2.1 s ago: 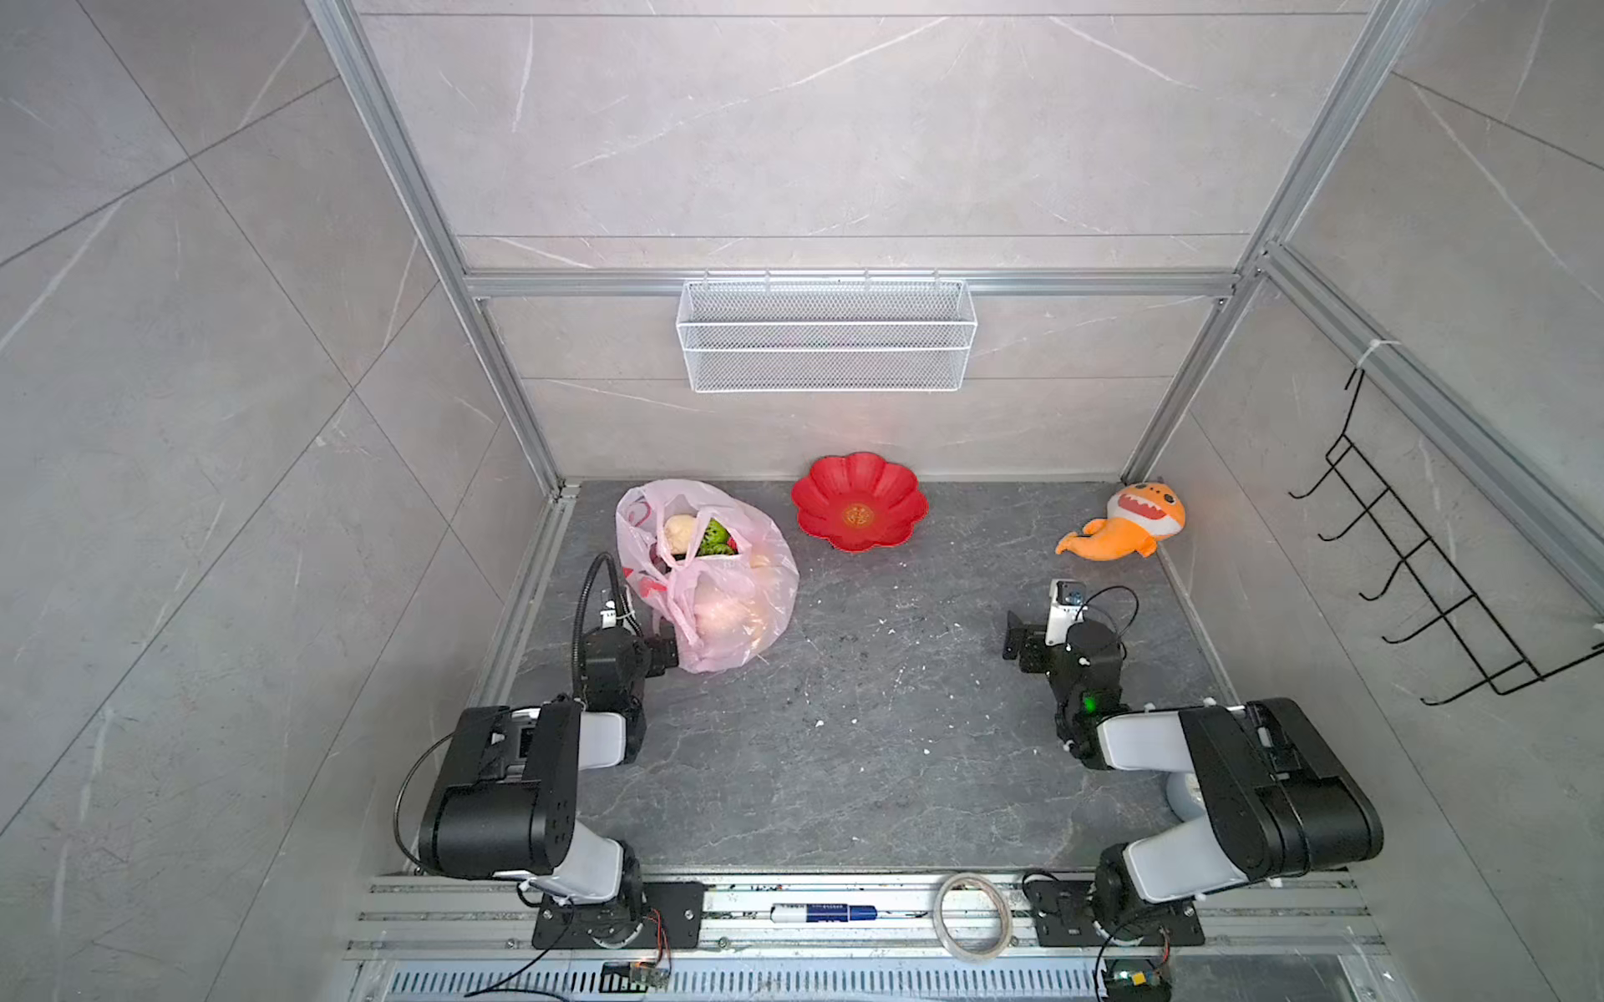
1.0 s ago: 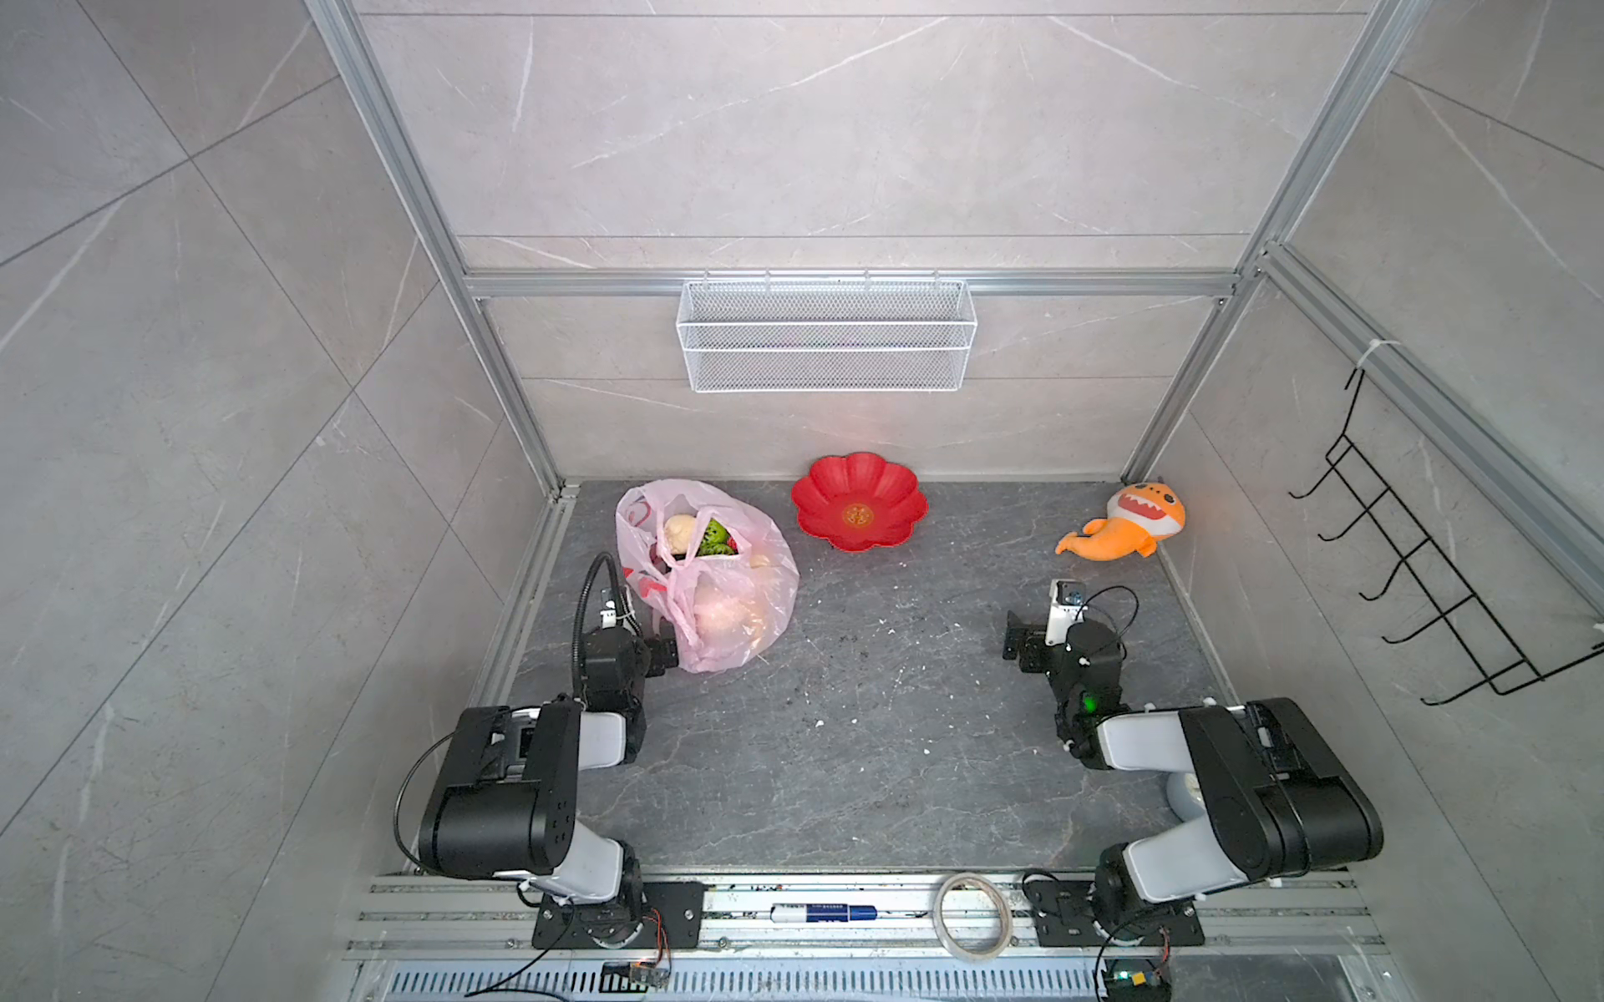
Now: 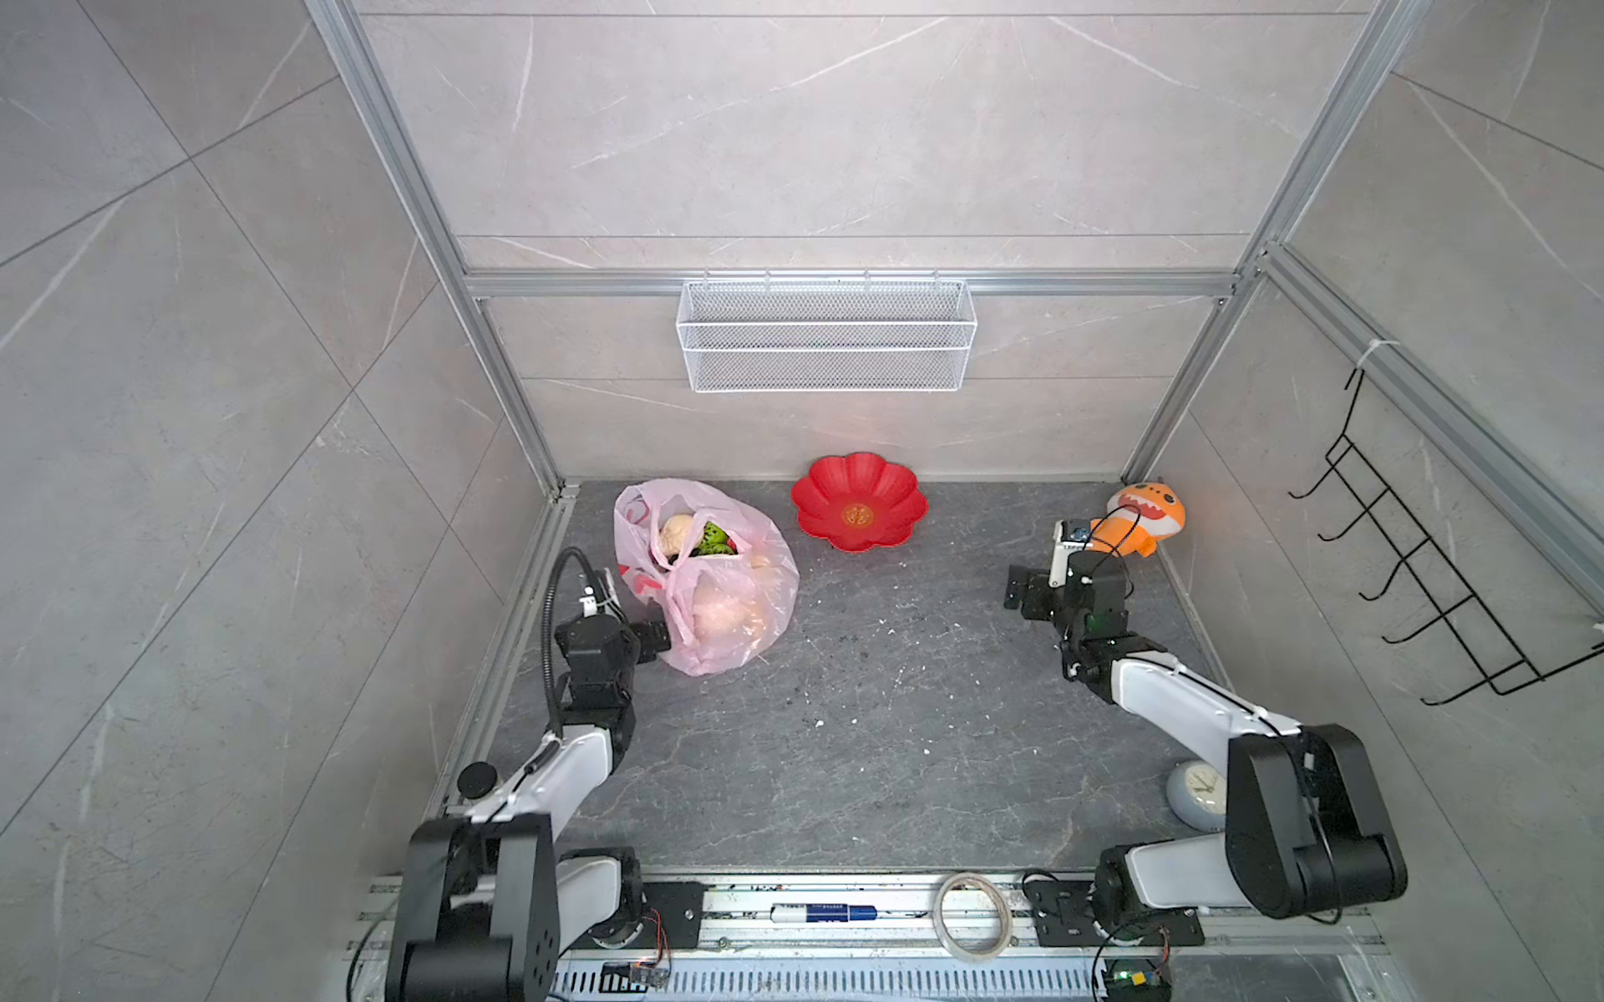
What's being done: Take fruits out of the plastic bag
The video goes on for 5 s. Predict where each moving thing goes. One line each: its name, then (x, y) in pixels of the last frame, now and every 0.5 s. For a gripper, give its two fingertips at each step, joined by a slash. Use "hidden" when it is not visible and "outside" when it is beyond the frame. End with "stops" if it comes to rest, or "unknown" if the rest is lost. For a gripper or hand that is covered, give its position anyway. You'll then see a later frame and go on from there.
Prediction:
red flower-shaped bowl: (860, 501) (860, 501) (860, 501) (860, 501) (860, 501) (860, 501) (858, 500) (854, 502) (873, 534) (917, 601) (937, 641)
robot's left gripper: (587, 616)/(651, 603) (570, 620)/(632, 586) (641, 612)/(709, 592) (664, 615)/(730, 600) (665, 609)/(726, 596) (670, 606)/(719, 597) (667, 604)/(716, 596) (666, 603)/(715, 595) (656, 599)/(705, 590) (648, 609)/(699, 599) (649, 624)/(700, 609)
robot's right gripper: (1011, 570)/(1072, 575) (1010, 591)/(1067, 608) (945, 573)/(1001, 591) (904, 540)/(937, 556) (883, 524)/(908, 541) (887, 525)/(908, 541) (889, 533)/(901, 542) (895, 531)/(896, 533) (917, 557)/(918, 558) (985, 645)/(987, 646) (999, 682)/(1012, 690)

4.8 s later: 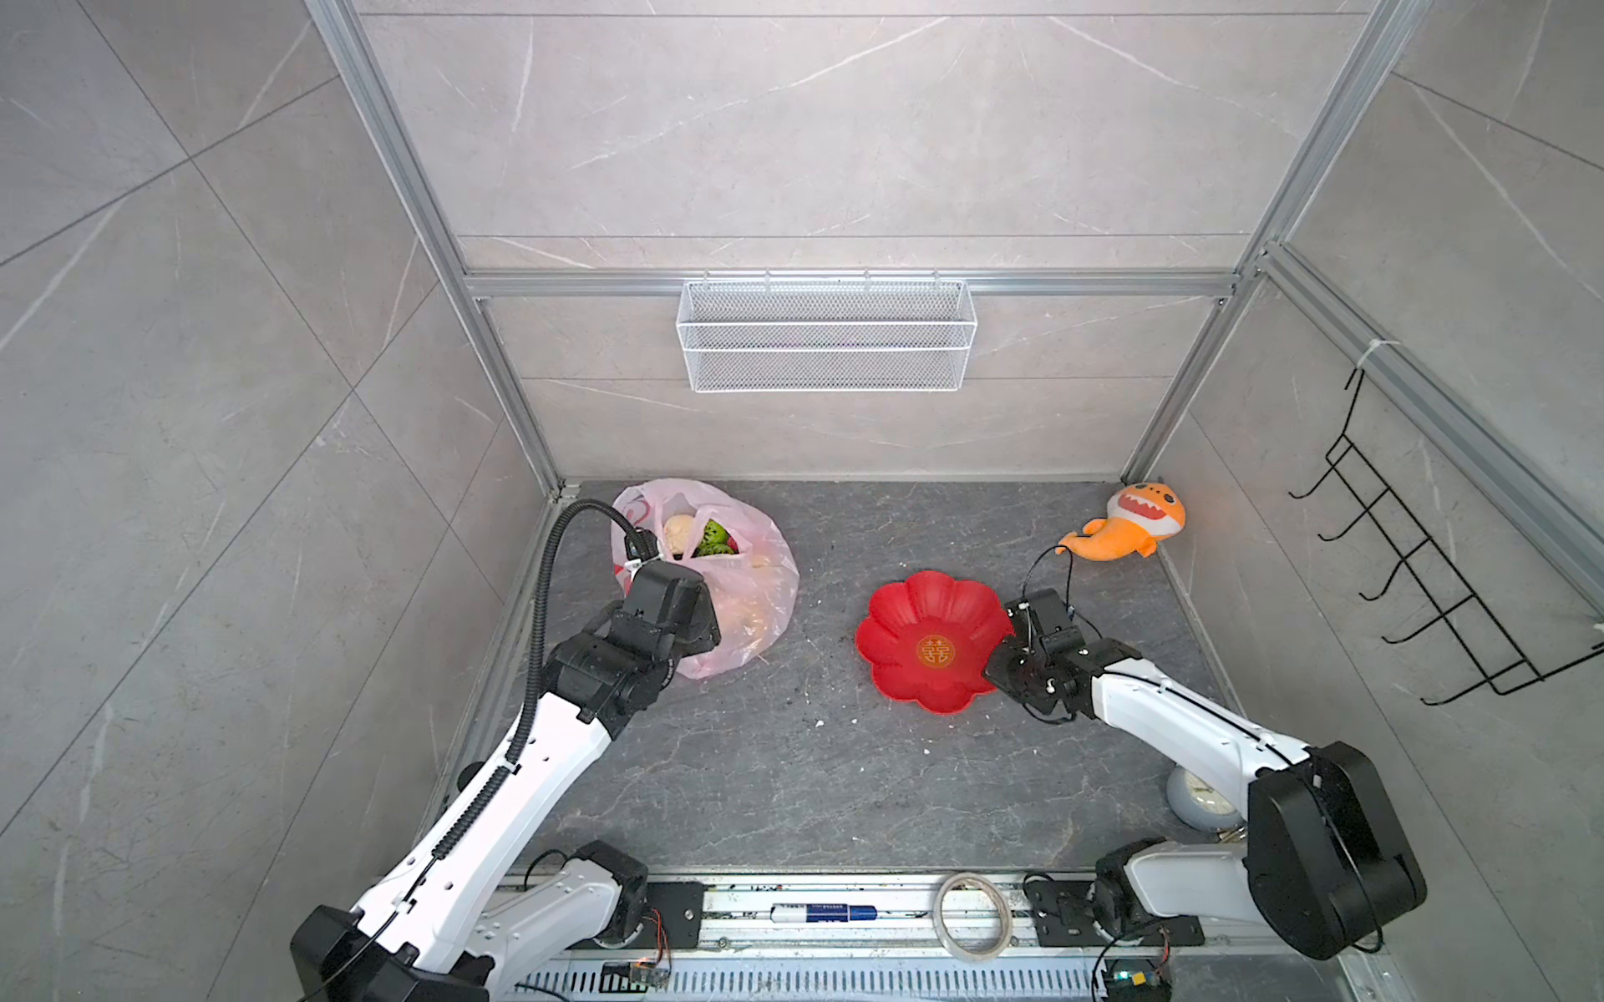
pink plastic bag: (707, 576) (707, 576) (708, 577) (709, 578) (713, 577) (722, 573) (733, 589) (749, 633) stops
bumpy green fruit: (714, 544) (714, 544) (714, 544) (714, 544) (716, 548) (720, 558) (727, 576) (739, 607) stops
round yellow fruit: (757, 564) (757, 564) (757, 564) (757, 564) (757, 564) hidden hidden (789, 619) stops
round beige fruit: (679, 534) (679, 534) hidden hidden hidden hidden (700, 550) (714, 574) stops
robot's left gripper: (652, 617)/(702, 604) (637, 638)/(690, 616) (641, 603)/(690, 582) (661, 580)/(706, 576) (693, 584)/(709, 584) (747, 605)/(748, 605) (797, 678)/(799, 679) (790, 745)/(792, 746) (700, 679)/(744, 677) (663, 652)/(702, 639) (681, 625)/(699, 620)
robot's right gripper: (1000, 676)/(1002, 677) (1001, 678)/(1025, 691) (1023, 634)/(1054, 646) (1018, 613)/(1050, 624) (1014, 600)/(1046, 611) (974, 581)/(1002, 586) (911, 576)/(938, 578) (871, 581)/(898, 580) (847, 592)/(874, 588) (793, 587)/(816, 579) (741, 609)/(763, 601)

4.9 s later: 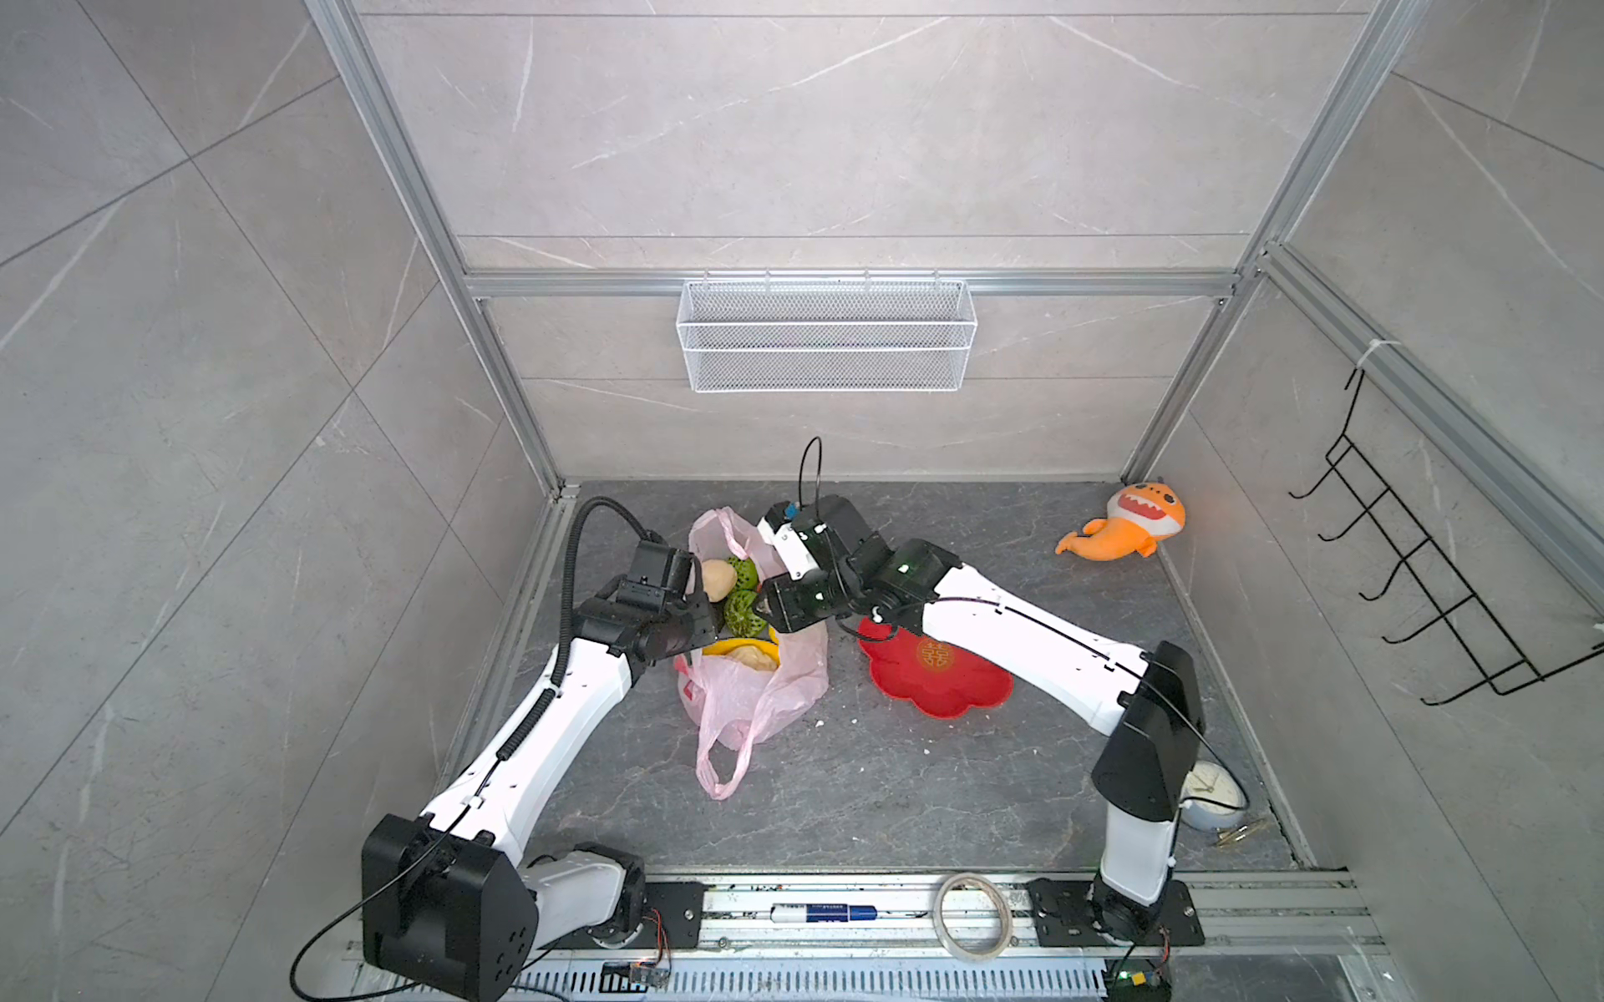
robot's left gripper: (680, 628)/(706, 620) (688, 642)/(697, 639) (695, 658)/(703, 655) (701, 669)/(707, 667) (701, 669)/(704, 668) (695, 666)/(698, 665) (696, 667)/(698, 666) (697, 664)/(699, 663) (699, 663)/(701, 662) (702, 651)/(704, 651) (703, 647)/(704, 646)
robot's right gripper: (753, 609)/(776, 601) (711, 610)/(732, 604) (761, 675)/(782, 667) (794, 705)/(816, 694) (736, 631)/(764, 619) (709, 625)/(748, 605) (720, 622)/(759, 601) (727, 598)/(740, 591) (742, 534)/(752, 529) (745, 552)/(775, 537) (766, 579)/(781, 571)

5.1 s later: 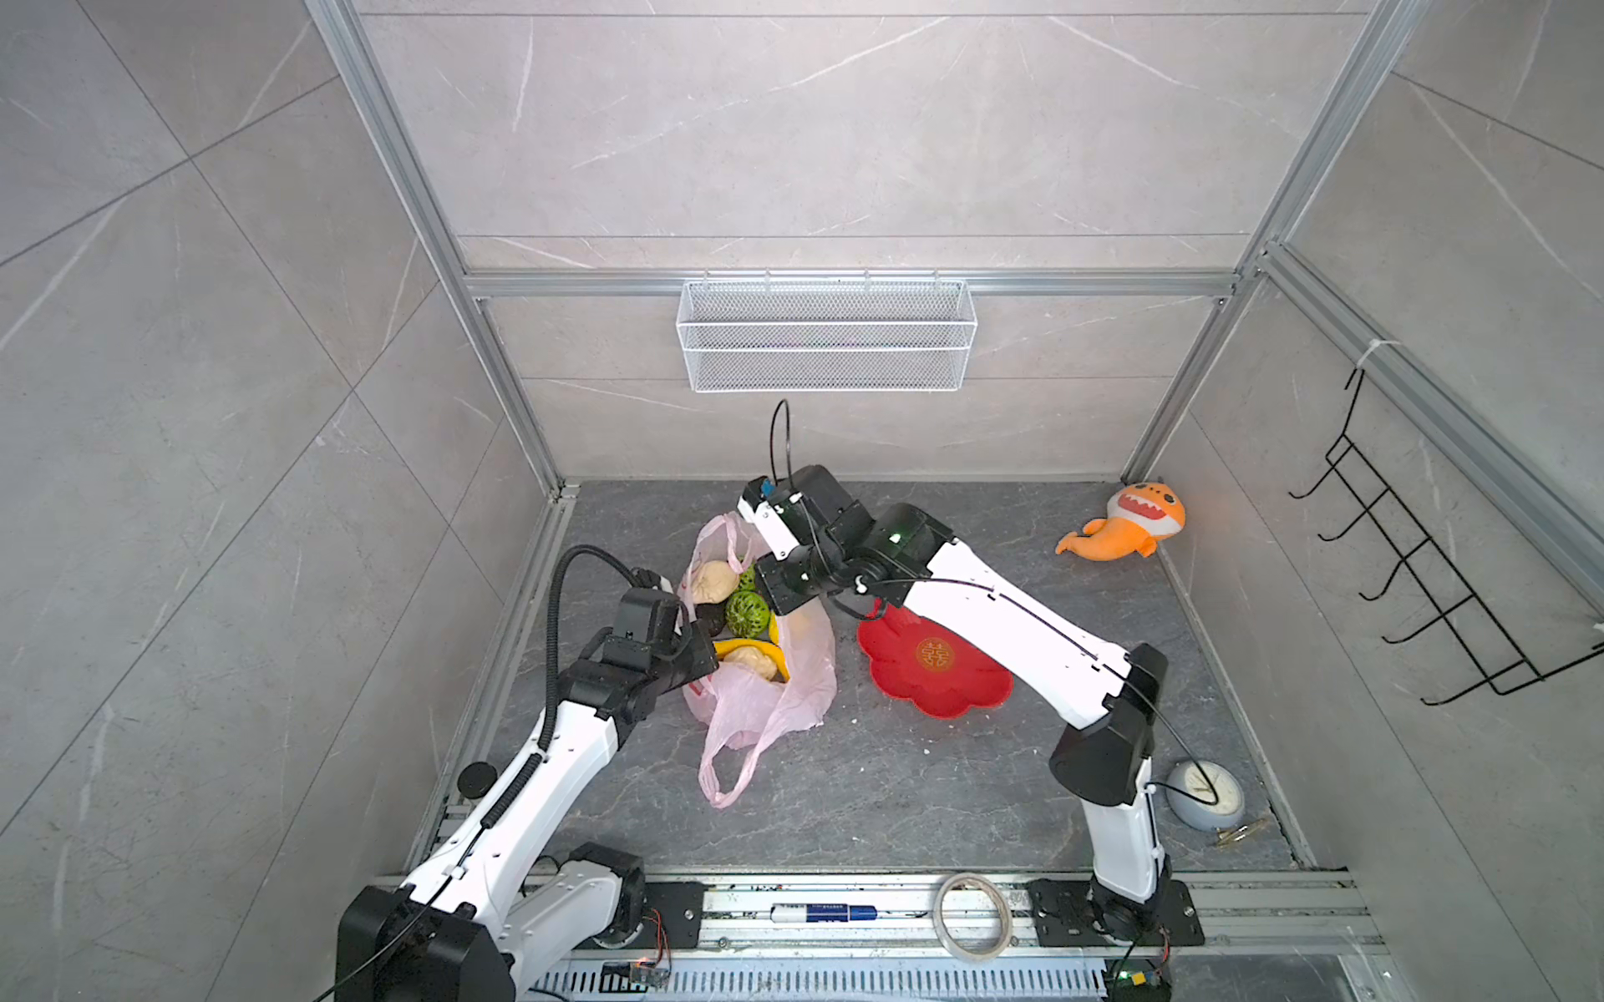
bumpy green fruit: (747, 614) hidden (749, 619) (749, 619) hidden hidden hidden hidden (754, 611) (762, 601) (862, 591)
robot's right gripper: (756, 585)/(767, 579) (730, 633)/(739, 629) (708, 605)/(729, 595) (730, 616)/(768, 594) (727, 628)/(766, 605) (724, 627)/(764, 604) (727, 622)/(758, 605) (729, 623)/(759, 604) (742, 625)/(774, 605) (754, 612)/(786, 592) (852, 599)/(889, 584)

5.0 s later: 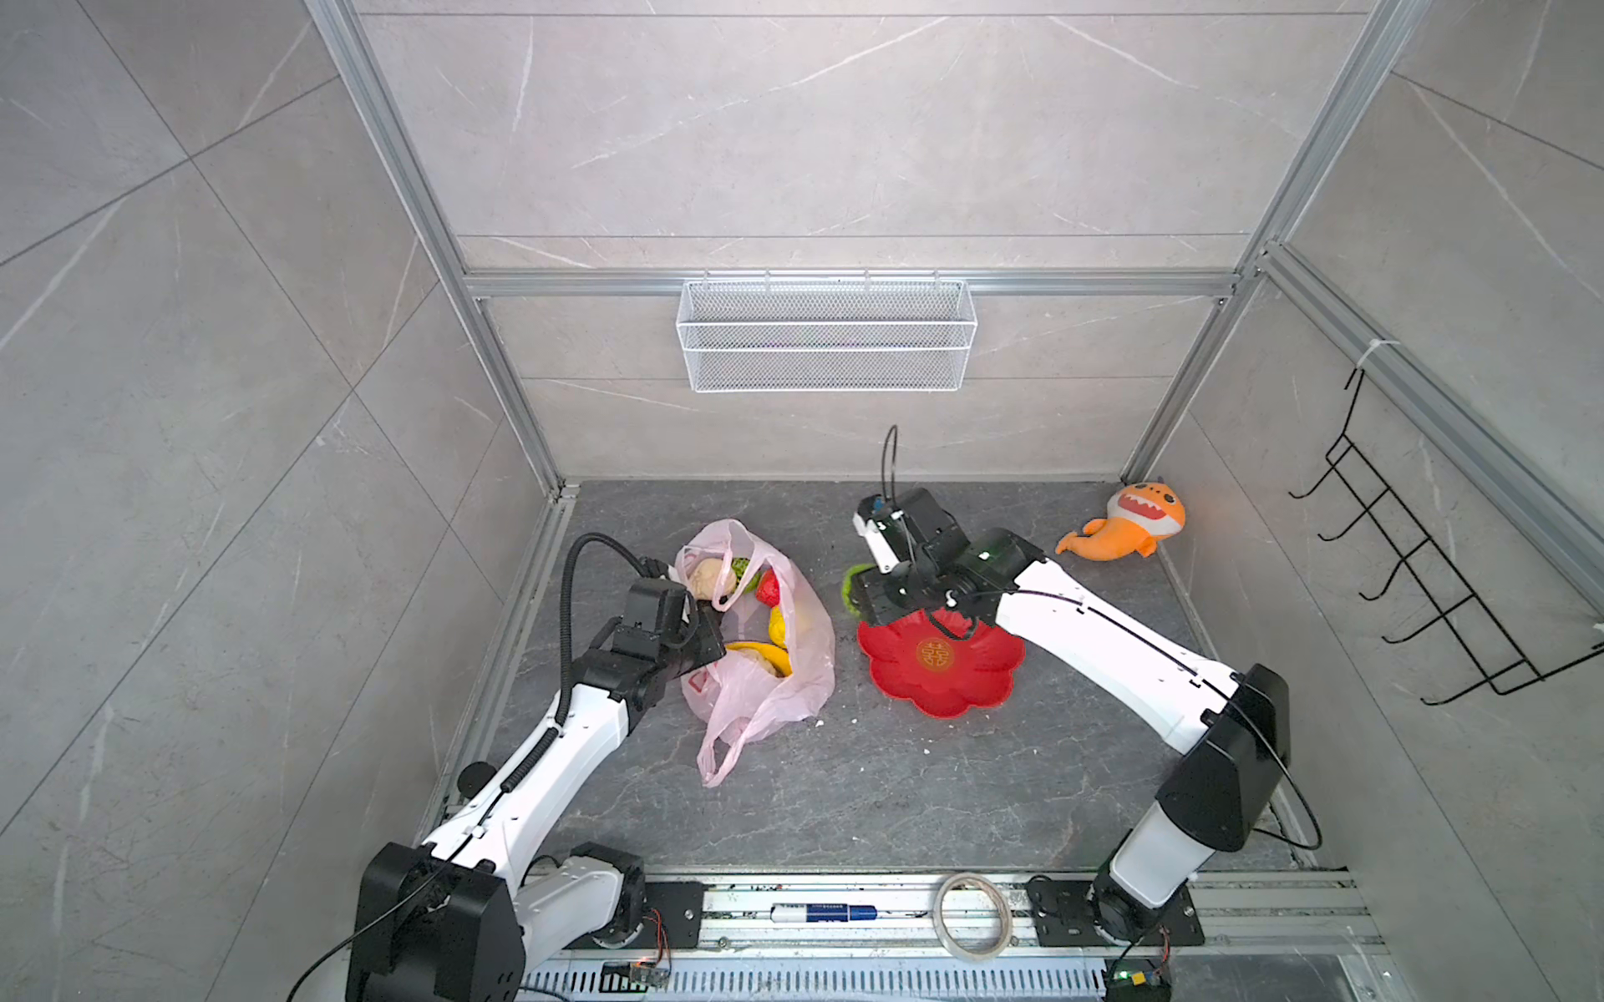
bumpy green fruit: (862, 591) (897, 624) (918, 645) (920, 648) (921, 651) (922, 654) (922, 656) (922, 656) hidden hidden hidden
robot's right gripper: (853, 599)/(889, 584) (896, 626)/(932, 618) (895, 635)/(930, 629) (894, 636)/(931, 629) (891, 636)/(938, 627) (864, 590)/(905, 577) (764, 621)/(780, 613) (735, 640)/(751, 632) (754, 621)/(780, 609) (775, 634)/(810, 617) (773, 632)/(794, 623)

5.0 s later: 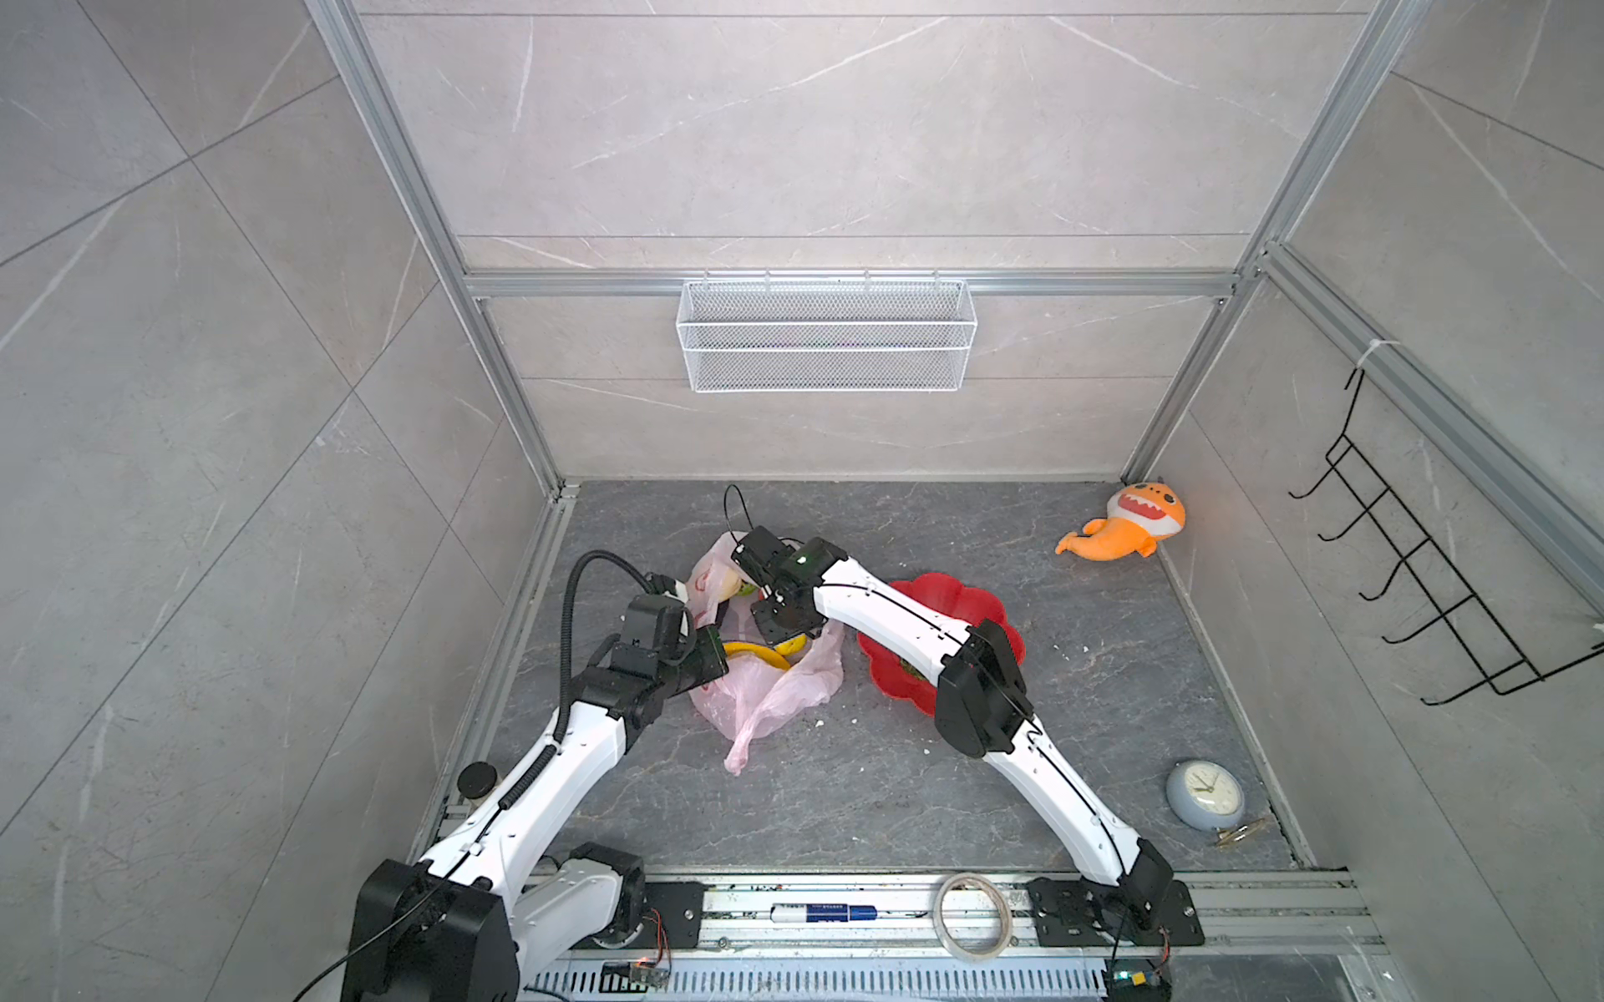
round yellow fruit: (789, 636) (779, 620) (774, 608) (783, 594) (832, 596) (929, 605) (949, 611) (955, 624) stops
robot's left gripper: (721, 649)/(721, 649) (722, 642)/(723, 641) (723, 641)/(725, 641) (726, 630)/(727, 629) (725, 622)/(727, 622) (724, 617)/(725, 617) (723, 617)/(724, 617) (720, 618)/(721, 617) (717, 621)/(719, 621) stops
robot's right gripper: (773, 632)/(794, 623) (761, 615)/(783, 606) (755, 598)/(778, 587) (774, 591)/(798, 580) (825, 594)/(850, 583) (925, 605)/(952, 601) (936, 607)/(962, 605) (945, 616)/(970, 615) (946, 630)/(971, 629) (936, 634)/(980, 632) (936, 591)/(979, 589)

